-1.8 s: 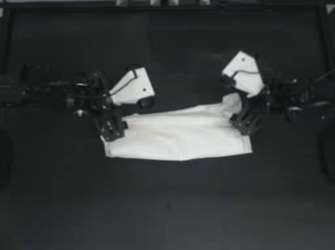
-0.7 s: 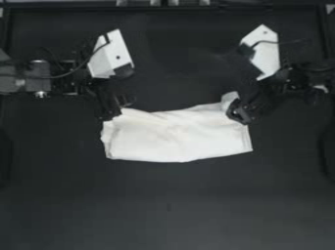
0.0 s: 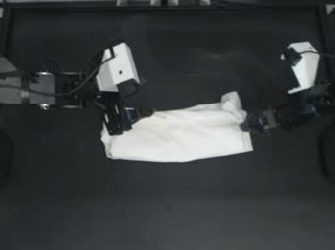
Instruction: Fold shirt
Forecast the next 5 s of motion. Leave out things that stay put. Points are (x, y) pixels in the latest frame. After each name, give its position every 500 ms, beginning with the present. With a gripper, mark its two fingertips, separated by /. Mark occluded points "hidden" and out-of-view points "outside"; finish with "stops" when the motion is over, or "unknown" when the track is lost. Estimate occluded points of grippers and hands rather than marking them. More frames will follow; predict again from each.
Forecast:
white shirt: (177, 134) (177, 134) (177, 134) (177, 134) (177, 134) (177, 134) (176, 134) (175, 137) (176, 138) (178, 135) (187, 133)
left gripper: (155, 111)/(146, 82) (157, 111)/(147, 82) (157, 113)/(148, 83) (157, 113)/(149, 84) (157, 113)/(149, 85) (156, 113)/(149, 85) (159, 119)/(151, 90) (165, 134)/(159, 105) (173, 144)/(168, 115) (179, 148)/(174, 119) (193, 149)/(188, 120)
right gripper: (240, 126)/(246, 128) (241, 128)/(246, 129) (238, 127)/(244, 130) (233, 128)/(240, 131) (228, 129)/(235, 132) (225, 128)/(231, 130) (226, 128)/(229, 131) (225, 133)/(227, 135) (225, 134)/(227, 136) (225, 127)/(227, 129) (225, 119)/(227, 121)

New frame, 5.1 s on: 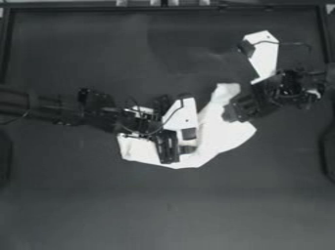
white shirt: (188, 132) (190, 131) (192, 130) (193, 130) (193, 130) (194, 128) (194, 124) (191, 124) (189, 124) (187, 123) (184, 124)
left gripper: (196, 149)/(191, 120) (195, 142)/(190, 113) (194, 136)/(189, 106) (185, 136)/(180, 107) (161, 153)/(158, 123) (160, 158)/(158, 130) (172, 156)/(170, 129) (178, 153)/(175, 126) (166, 146)/(164, 118) (146, 137)/(143, 107) (137, 137)/(131, 109)
right gripper: (222, 116)/(225, 118) (225, 115)/(227, 117) (228, 113)/(230, 115) (230, 112)/(232, 114) (230, 112)/(232, 114) (227, 107)/(229, 109) (211, 102)/(213, 104) (195, 106)/(197, 108) (188, 108)/(191, 110) (179, 108)/(181, 110) (161, 110)/(164, 112)

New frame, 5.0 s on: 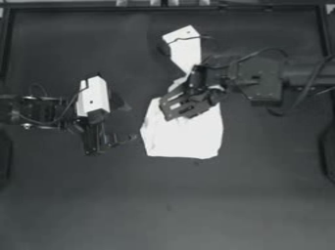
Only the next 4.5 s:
left gripper: (137, 137)/(132, 109) (133, 139)/(127, 112) (128, 141)/(122, 114) (129, 129)/(122, 101) (146, 120)/(137, 92) (174, 113)/(166, 87) (196, 111)/(188, 85) (193, 121)/(187, 95) (177, 130)/(172, 104) (169, 133)/(164, 106)
right gripper: (162, 110)/(164, 112) (151, 113)/(154, 115) (149, 115)/(148, 106) (156, 113)/(160, 100) (174, 113)/(182, 99) (200, 115)/(210, 103) (220, 117)/(233, 106) (220, 118)/(234, 107) (212, 119)/(227, 104) (203, 122)/(216, 103)

